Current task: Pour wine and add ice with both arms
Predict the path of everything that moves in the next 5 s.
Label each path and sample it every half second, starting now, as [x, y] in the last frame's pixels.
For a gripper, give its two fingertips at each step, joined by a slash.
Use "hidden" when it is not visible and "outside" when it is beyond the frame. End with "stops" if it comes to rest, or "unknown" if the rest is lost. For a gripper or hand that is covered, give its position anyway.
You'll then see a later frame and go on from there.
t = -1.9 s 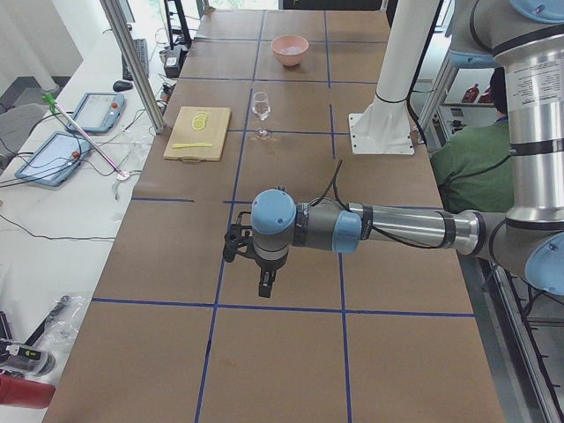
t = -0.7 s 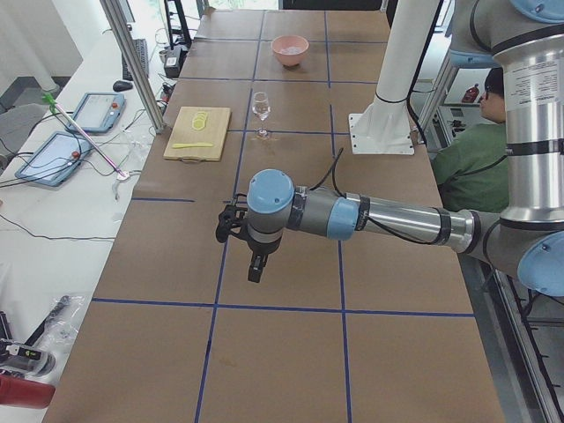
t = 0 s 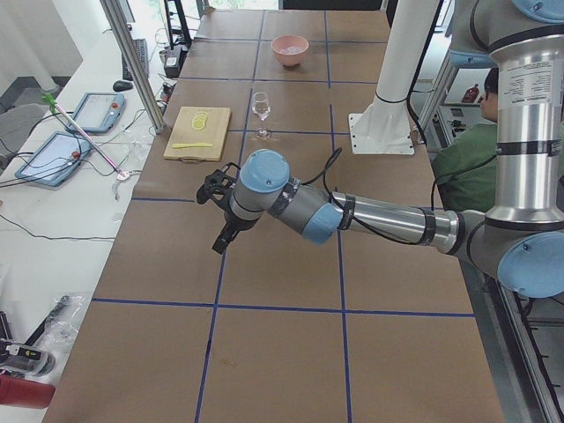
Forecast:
robot's left gripper: [216, 244]/[236, 220] [210, 224]/[235, 205] [212, 196]/[233, 176] [227, 188]/[242, 167] [241, 190]/[253, 170] [262, 193]/[270, 173] [273, 196]/[280, 177] [276, 200]/[283, 182] [277, 206]/[283, 188] stops

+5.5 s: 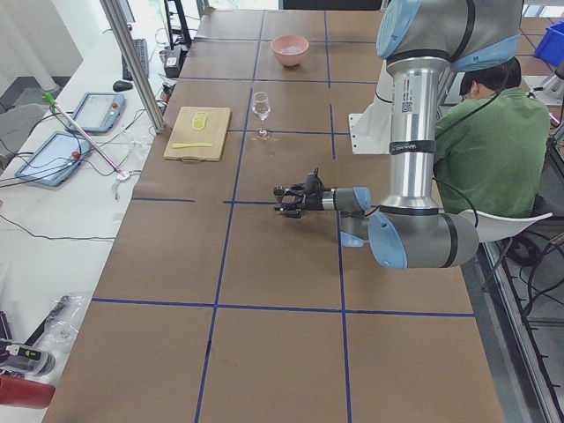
metal jigger: [279, 200] [279, 200] [279, 199] [279, 197] [279, 192] [279, 171] [279, 149] [276, 134] [272, 121] [268, 109] [266, 105]
robot's left gripper: [274, 208]/[279, 195] [274, 205]/[277, 197] [274, 204]/[276, 199] [274, 203]/[276, 199] [274, 196]/[276, 192] [272, 171]/[275, 168] [271, 150]/[275, 149] [273, 135]/[278, 134] [268, 120]/[273, 119] [263, 107]/[267, 106] [257, 103]/[261, 102]

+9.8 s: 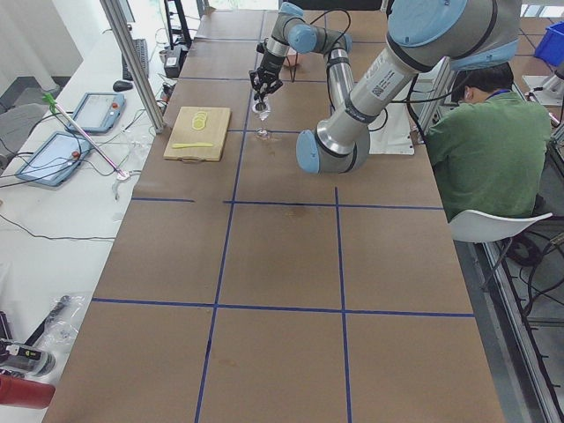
metal jigger: [260, 100] [259, 96] [257, 92] [255, 94] [249, 116] [244, 138] [239, 155] [244, 168] [259, 184] [270, 194] [273, 196]
robot's left gripper: [255, 102]/[260, 103] [253, 101]/[257, 103] [253, 94]/[258, 96] [249, 91]/[253, 93] [238, 105]/[243, 106] [241, 135]/[245, 133] [233, 164]/[236, 161] [248, 180]/[250, 176] [258, 195]/[259, 191] [267, 200]/[268, 195] [272, 202]/[273, 198]

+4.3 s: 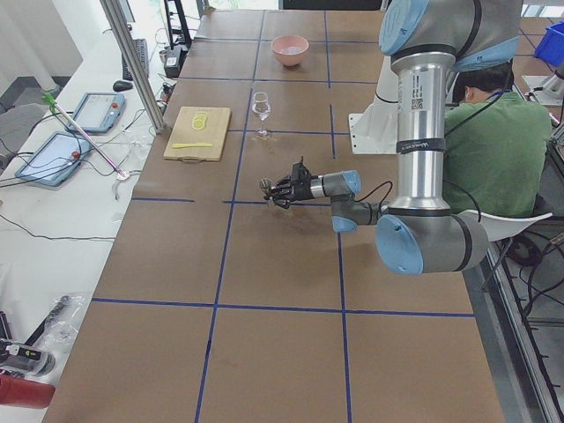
metal jigger: [268, 193] [272, 195] [276, 197] [278, 198] stops
robot's left gripper: [264, 198]/[265, 194] [270, 201]/[271, 196] [273, 203]/[274, 199] [274, 203]/[275, 199] [275, 204]/[276, 200] [276, 208]/[279, 196] [277, 206]/[281, 187] [276, 189]/[283, 169] [268, 178]/[277, 160] [246, 186]/[260, 172] [217, 211]/[237, 198]

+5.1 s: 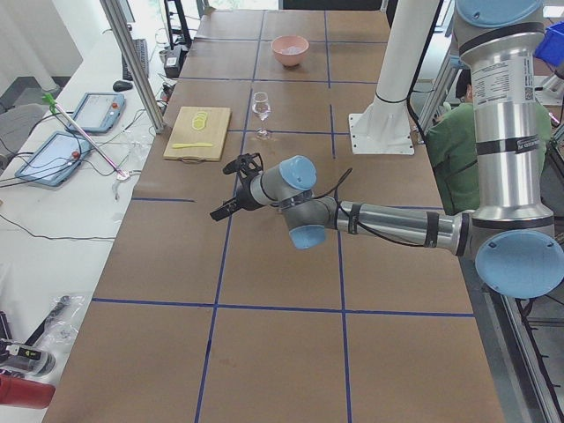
robot's left gripper: [212, 218]/[232, 204] [208, 264]/[225, 243] [236, 293]/[246, 264] [261, 302]/[266, 271] stops
robot's right gripper: [292, 3]/outside [292, 4]/outside [292, 4]/outside [290, 1]/outside [288, 6]/outside [287, 26]/[288, 19] [291, 37]/[291, 30] [290, 45]/[290, 38] [288, 52]/[287, 45] [289, 54]/[287, 48] [291, 56]/[290, 51]

